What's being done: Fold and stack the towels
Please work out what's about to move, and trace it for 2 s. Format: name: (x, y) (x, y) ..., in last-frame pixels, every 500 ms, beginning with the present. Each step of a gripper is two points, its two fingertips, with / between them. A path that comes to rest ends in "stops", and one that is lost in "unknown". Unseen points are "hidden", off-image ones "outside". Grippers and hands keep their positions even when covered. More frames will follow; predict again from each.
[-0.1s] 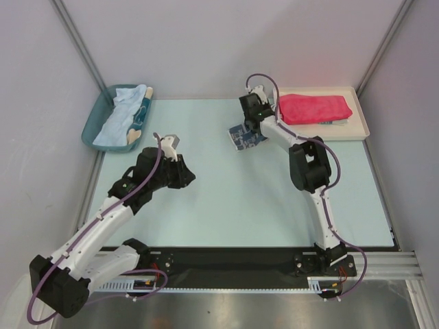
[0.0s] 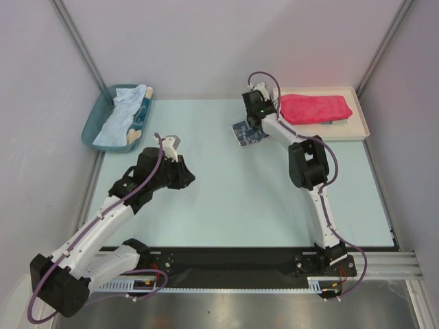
dark blue patterned towel: (255, 130) (270, 118) (285, 106) (295, 99) (303, 104)
robot's right gripper: (277, 116)/(277, 116) (294, 98)/(294, 98) (304, 94)/(304, 94) (317, 83)/(317, 83) (321, 99)/(342, 97)

